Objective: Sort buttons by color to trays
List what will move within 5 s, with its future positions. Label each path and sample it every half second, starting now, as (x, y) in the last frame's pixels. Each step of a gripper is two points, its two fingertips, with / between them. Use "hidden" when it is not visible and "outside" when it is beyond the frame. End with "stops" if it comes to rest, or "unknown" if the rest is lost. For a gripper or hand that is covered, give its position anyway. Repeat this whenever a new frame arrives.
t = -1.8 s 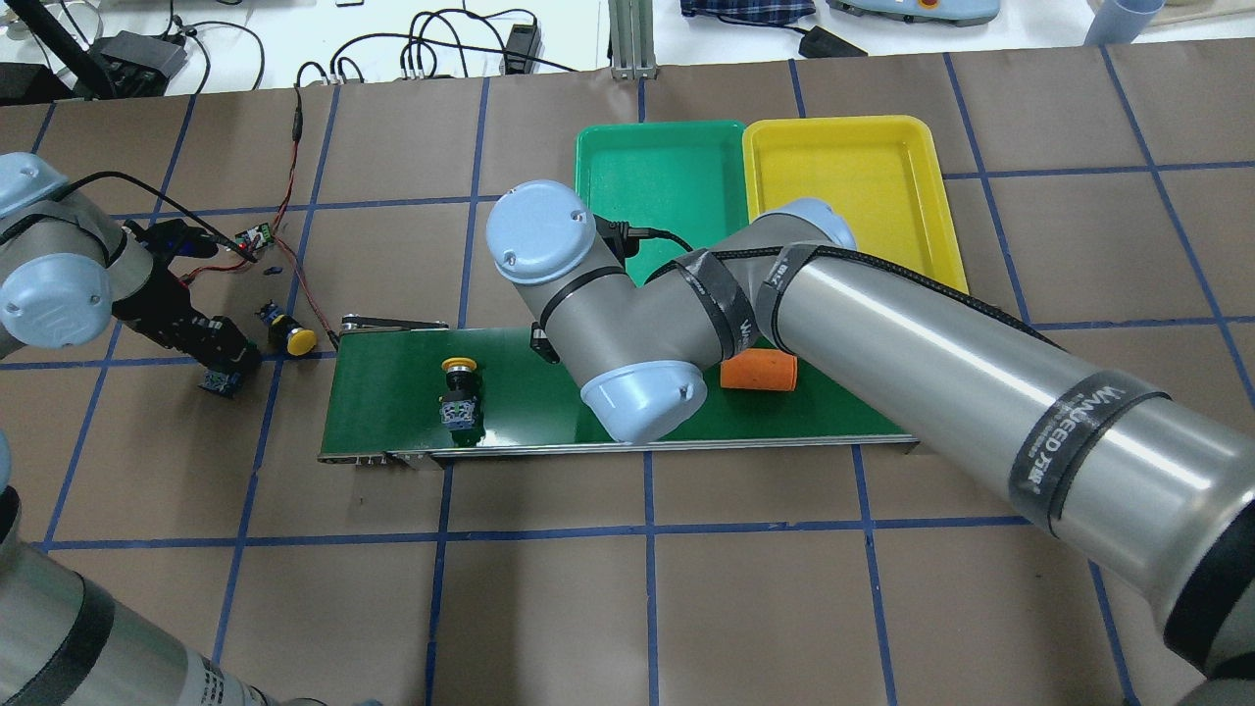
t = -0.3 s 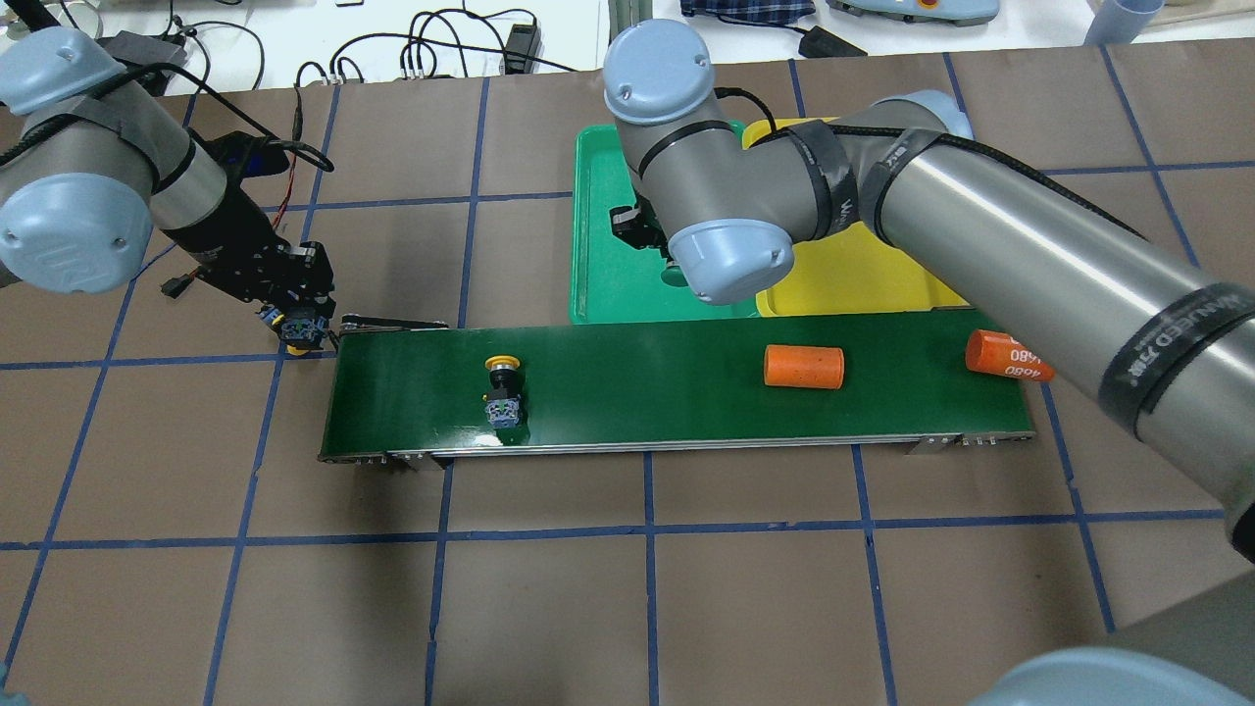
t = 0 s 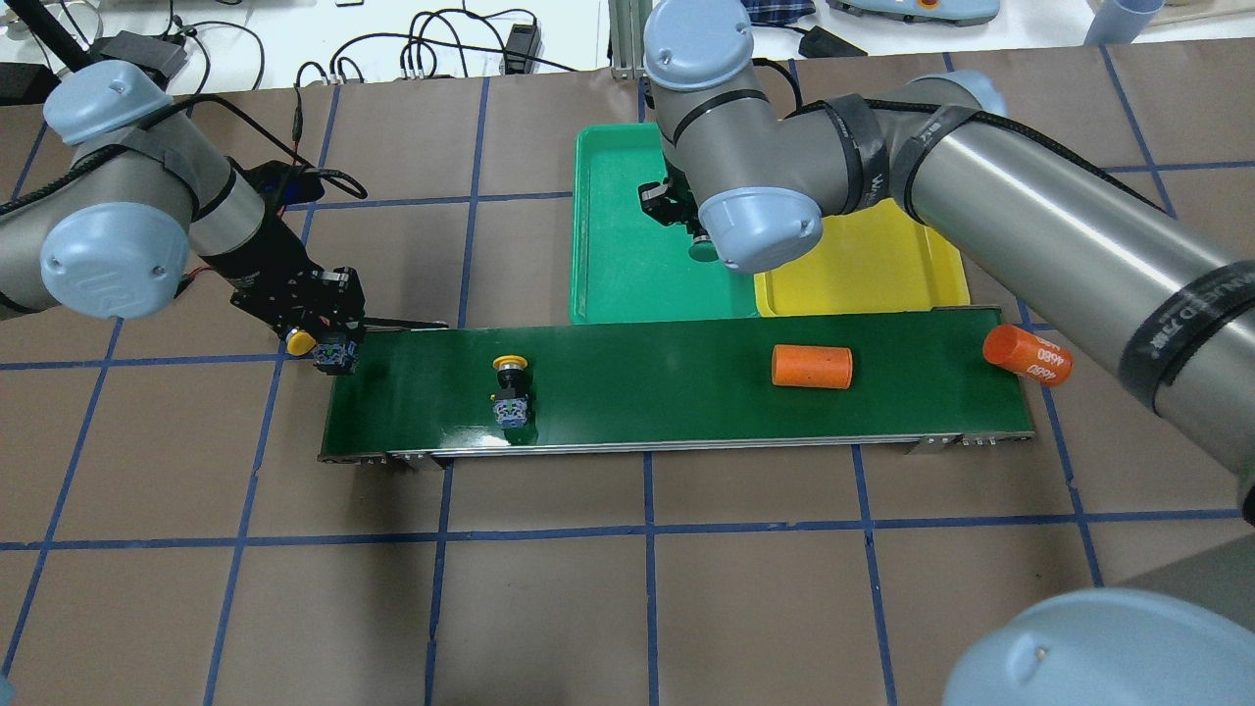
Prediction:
green push button: (696, 233) (717, 281) (720, 286) (720, 286) hidden hidden hidden hidden hidden (720, 286) (720, 286)
green push button: (337, 347) (355, 374) (377, 377) (392, 377) (406, 377) (420, 377) (434, 376) (447, 376) (461, 375) (475, 374) (491, 373)
yellow push button: (512, 392) (526, 392) (542, 390) (556, 390) hidden hidden hidden hidden hidden hidden (818, 192)
yellow push button: (286, 329) hidden hidden (286, 329) (286, 329) (286, 329) (282, 325) (272, 315) (262, 305) (275, 316) (315, 354)
plain orange cylinder: (812, 367) (828, 367) (844, 365) (858, 365) hidden hidden hidden hidden hidden hidden (971, 359)
orange cylinder with white print: (1027, 355) (1083, 428) (1089, 435) (1094, 430) hidden hidden hidden hidden hidden hidden (1094, 429)
robot's left gripper: (328, 338)/(358, 335) (348, 367)/(377, 365) (327, 365)/(390, 358) (265, 286)/(335, 276) (204, 262)/(274, 244) (225, 289)/(289, 262) (248, 322)/(308, 292) (249, 338)/(295, 313) (246, 308)/(267, 297) (264, 290)/(289, 282) (313, 337)/(339, 333)
robot's right gripper: (692, 226)/(724, 219) (697, 217)/(764, 205) (693, 211)/(767, 197) (677, 222)/(753, 207) (597, 261)/(677, 256) (552, 339)/(629, 335) (581, 393)/(651, 387) (595, 395)/(662, 389) (605, 400)/(657, 396) (653, 357)/(688, 352) (760, 252)/(795, 241)

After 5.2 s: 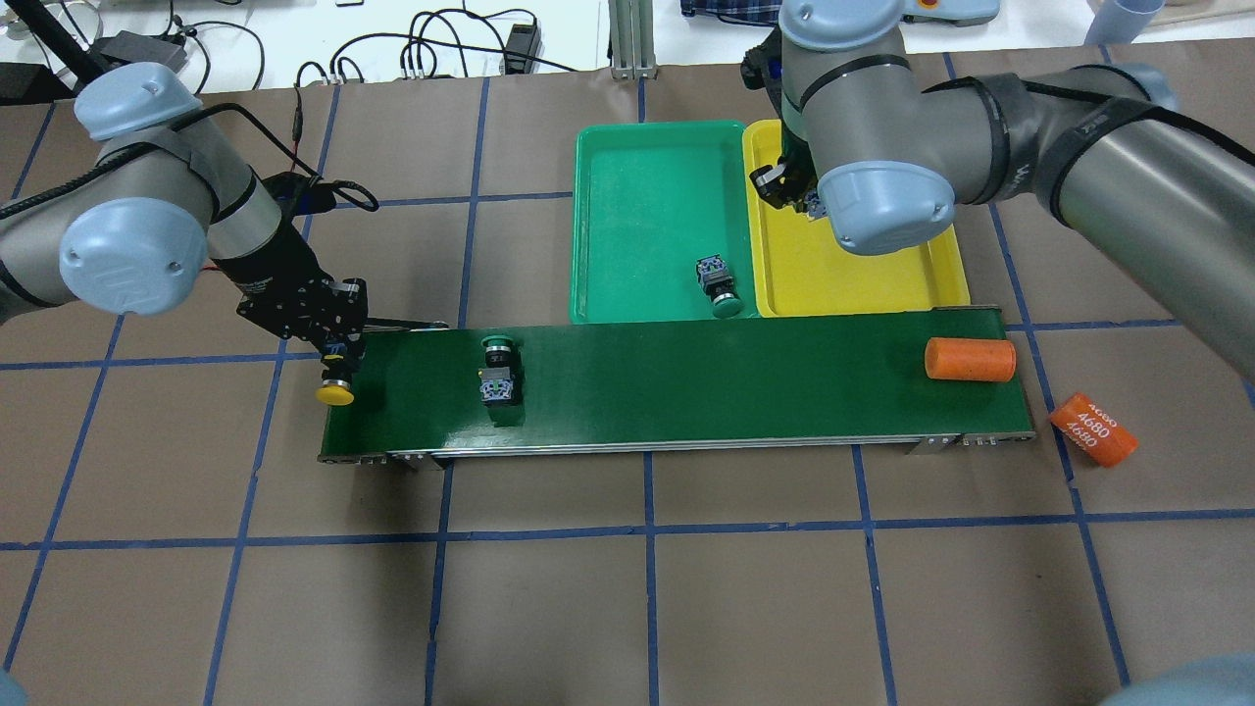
green push button: (498, 373) (512, 373) (525, 372) (538, 371) (549, 371) (564, 371) (578, 371) (586, 371) hidden hidden (645, 249)
yellow push button: (818, 192) (845, 177) (840, 207) (841, 218) hidden hidden hidden (841, 218) (841, 218) hidden hidden
yellow push button: (335, 373) (349, 368) (370, 370) (383, 368) (396, 367) (410, 367) (424, 366) (436, 365) (447, 365) (463, 365) (476, 363)
plain orange cylinder: (971, 359) (985, 358) (1000, 357) (1020, 362) (1054, 381) (1063, 386) hidden hidden (1063, 386) hidden (1063, 386)
robot's left gripper: (332, 352)/(356, 350) (344, 347)/(368, 346) (327, 338)/(380, 336) (262, 270)/(340, 270) (193, 259)/(289, 254) (215, 287)/(313, 281) (220, 300)/(318, 295) (223, 308)/(321, 303) (227, 310)/(325, 304) (247, 311)/(345, 306) (252, 311)/(350, 307)
robot's right gripper: (796, 207)/(830, 192) (833, 186)/(863, 171) (820, 198)/(876, 170) (793, 201)/(868, 171) (687, 250)/(769, 231) (602, 313)/(684, 303) (551, 344)/(627, 341) (558, 367)/(628, 361) (596, 358)/(627, 355) (599, 296)/(630, 294) (631, 247)/(663, 243)

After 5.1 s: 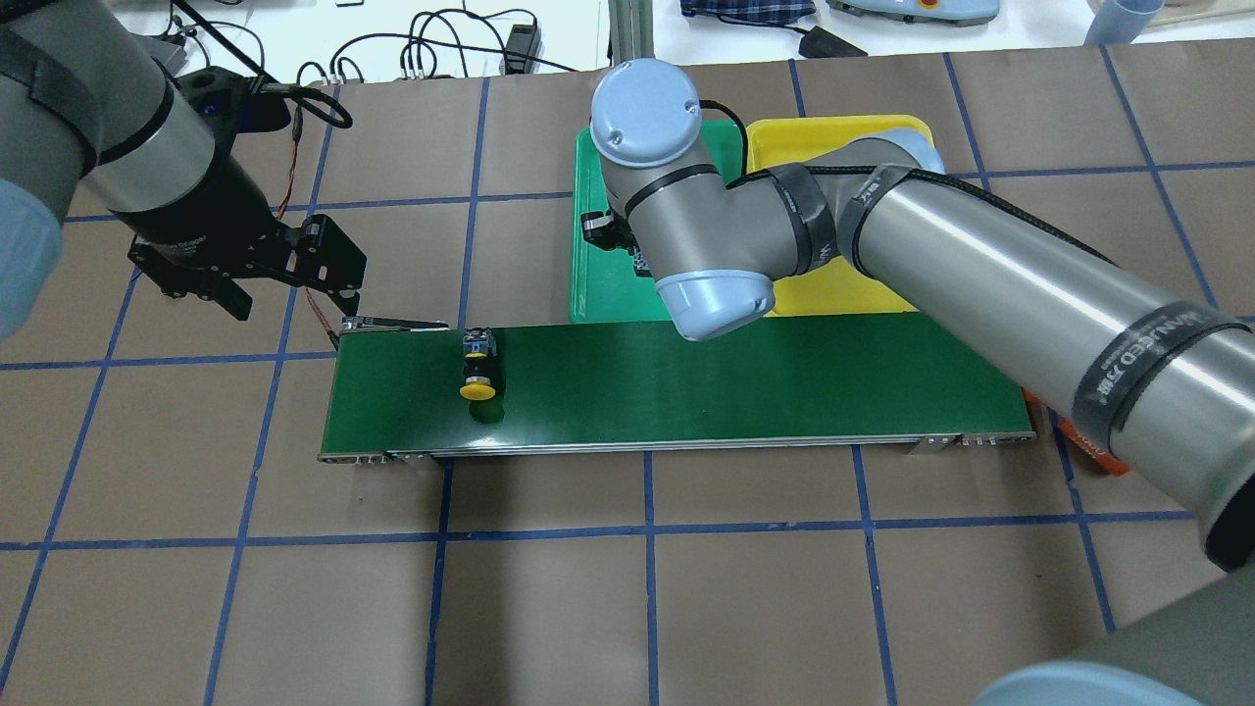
yellow push button: (478, 363) (495, 363) (511, 363) (522, 363) (534, 363) hidden (569, 363) (574, 363) hidden hidden hidden
robot's right gripper: (640, 240)/(671, 236) (641, 231)/(672, 226) (607, 242)/(678, 233) (558, 313)/(637, 310) (524, 361)/(603, 365) (520, 370)/(594, 377) (533, 333)/(606, 331) (563, 334)/(628, 330) (584, 338)/(616, 336) (593, 306)/(619, 303) (661, 242)/(688, 236)

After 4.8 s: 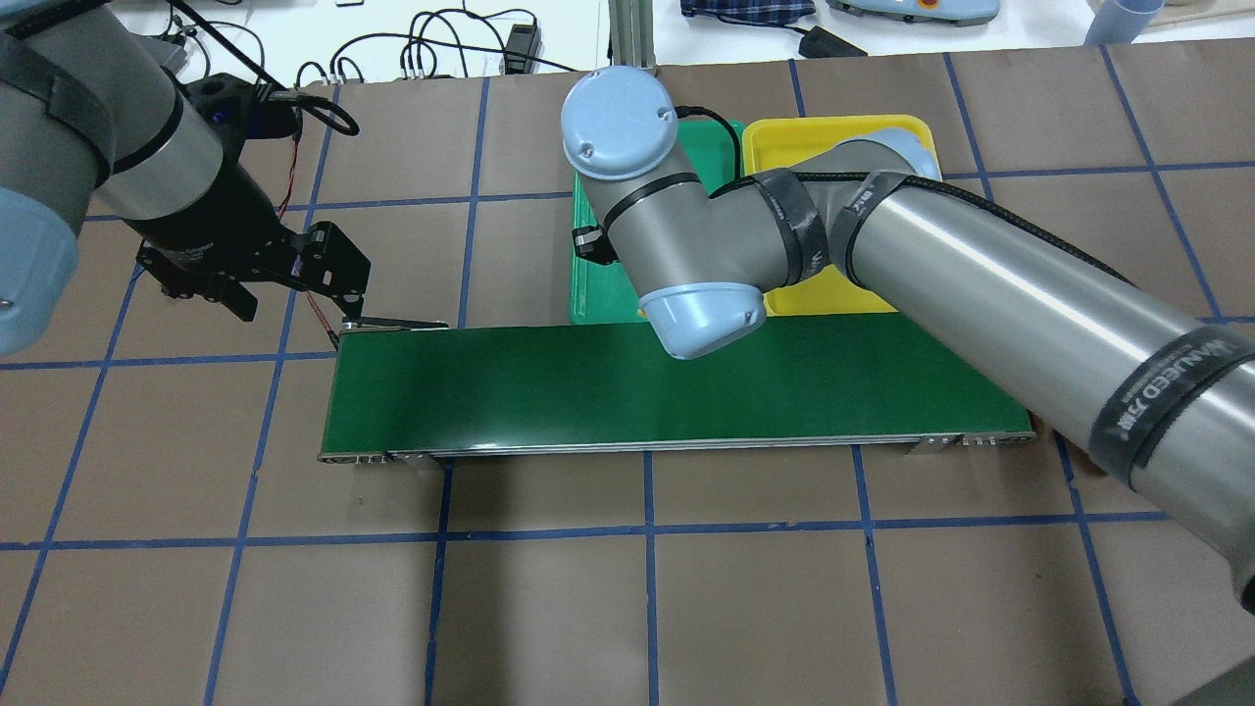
robot's right gripper: (632, 260)/(658, 255) (735, 207)/(760, 197) (799, 187)/(823, 176) (807, 181)/(830, 168) (797, 193)/(832, 173) (787, 190)/(850, 154) (809, 174)/(880, 134) (840, 180)/(926, 139) (873, 182)/(971, 142) (867, 200)/(973, 174) (862, 237)/(972, 218)

